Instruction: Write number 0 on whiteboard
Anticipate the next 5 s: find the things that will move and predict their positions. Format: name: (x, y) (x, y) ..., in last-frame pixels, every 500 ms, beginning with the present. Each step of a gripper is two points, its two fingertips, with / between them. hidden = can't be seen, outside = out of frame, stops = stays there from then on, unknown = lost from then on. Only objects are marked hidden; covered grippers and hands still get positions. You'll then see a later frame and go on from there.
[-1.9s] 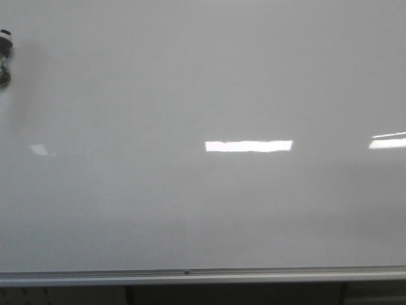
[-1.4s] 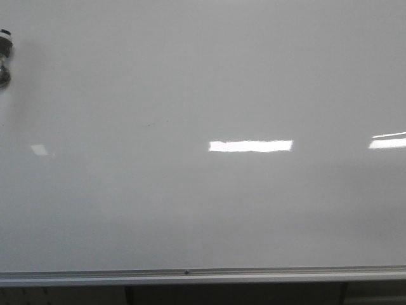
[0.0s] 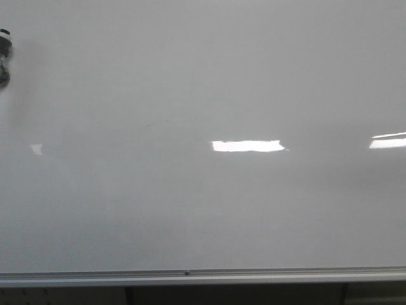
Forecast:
taped black-tip marker: (1, 70) (1, 70) (1, 70) (1, 70) (1, 70) (1, 70) (1, 71) (84, 93) (168, 106) (174, 107) (176, 107)
robot's left gripper: outside outside outside outside outside outside/(13, 118) outside (41, 128)/(47, 131) (134, 178)/(134, 181) (134, 182)/(133, 185) (134, 182)/(133, 185)
robot's right gripper: outside outside outside outside outside outside outside outside outside outside/(315, 11) (233, 14)/(249, 47)

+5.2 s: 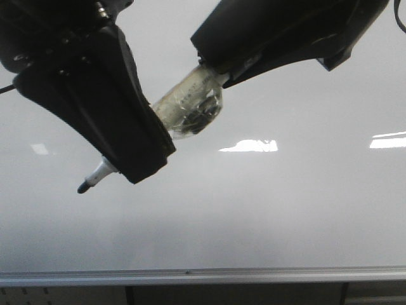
taped black-tip marker: (176, 107) (176, 109) (230, 73) (285, 37) (340, 1) (327, 3) (312, 6) (314, 17) (324, 28) (328, 17) (318, 6)
robot's left gripper: (134, 182)/(133, 185) (150, 171)/(147, 180) (151, 171)/(148, 180) (150, 174)/(150, 174) stops
robot's right gripper: (236, 20)/(246, 41) (237, 18)/(246, 40) (309, 85)/(318, 96) (377, 27)/(391, 29) outside outside outside outside outside outside outside

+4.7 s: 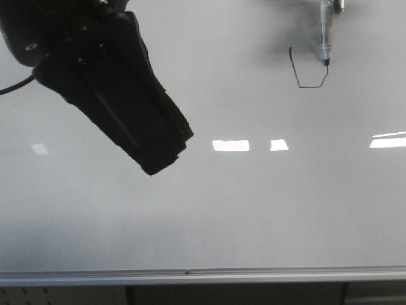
taped black-tip marker: (329, 11) (310, 3) (291, 0) (281, 0) (296, 33) (268, 36) (237, 23) (210, 56) (105, 89) hidden hidden
robot's left gripper: (150, 174)/(150, 174) (150, 174)/(150, 174) (150, 174)/(150, 174) (151, 173)/(151, 173) (178, 155)/(184, 151) (236, 107)/(255, 71) (236, 103)/(240, 97) (204, 134)/(204, 132) (90, 142)/(96, 143) outside outside

